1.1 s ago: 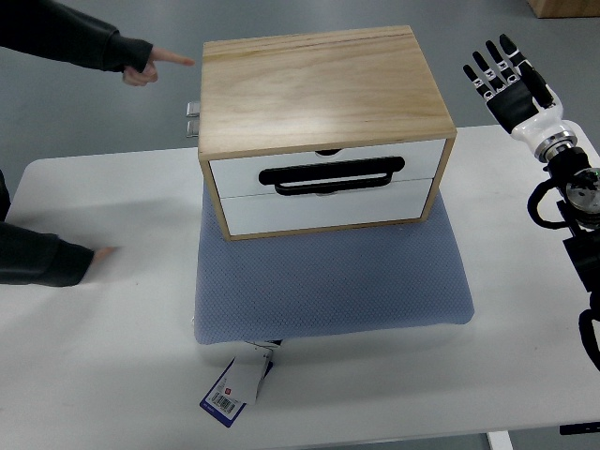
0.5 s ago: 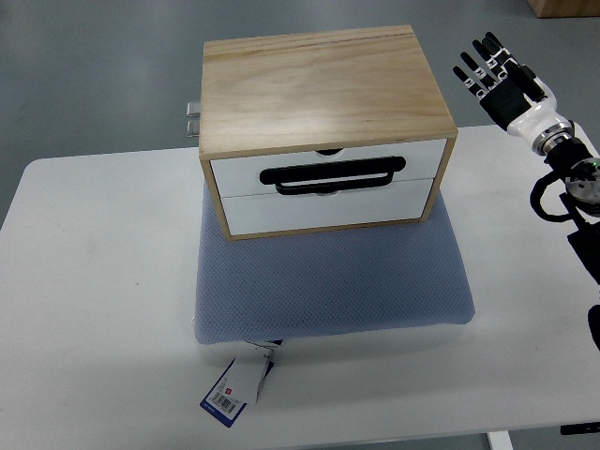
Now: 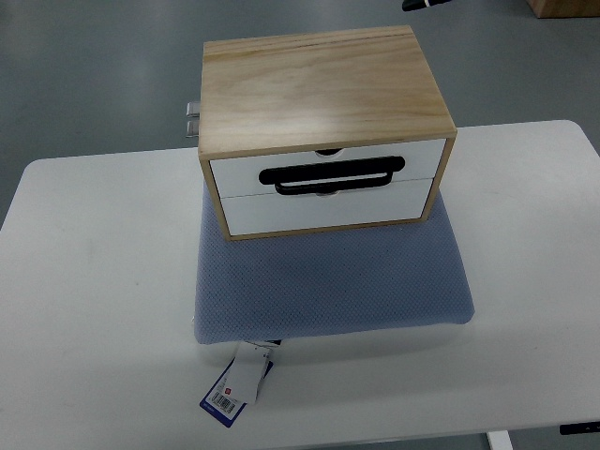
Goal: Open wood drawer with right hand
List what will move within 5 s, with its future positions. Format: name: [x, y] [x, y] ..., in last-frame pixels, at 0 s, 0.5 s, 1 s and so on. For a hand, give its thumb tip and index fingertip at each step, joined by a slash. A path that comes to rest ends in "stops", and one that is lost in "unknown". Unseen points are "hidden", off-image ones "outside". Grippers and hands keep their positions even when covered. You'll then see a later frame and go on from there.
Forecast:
white-fronted wooden drawer with black handle: [328, 169] [328, 169] [328, 169] [330, 175] [332, 183] [333, 191] [340, 206] [342, 214] stops
right five-fingered robot hand: outside outside [269, 215]/[272, 160] [295, 230]/[295, 177] [327, 250]/[323, 198] [359, 269]/[352, 218] [390, 303]/[372, 250] [378, 302]/[353, 243] outside outside [559, 40]/[541, 13]

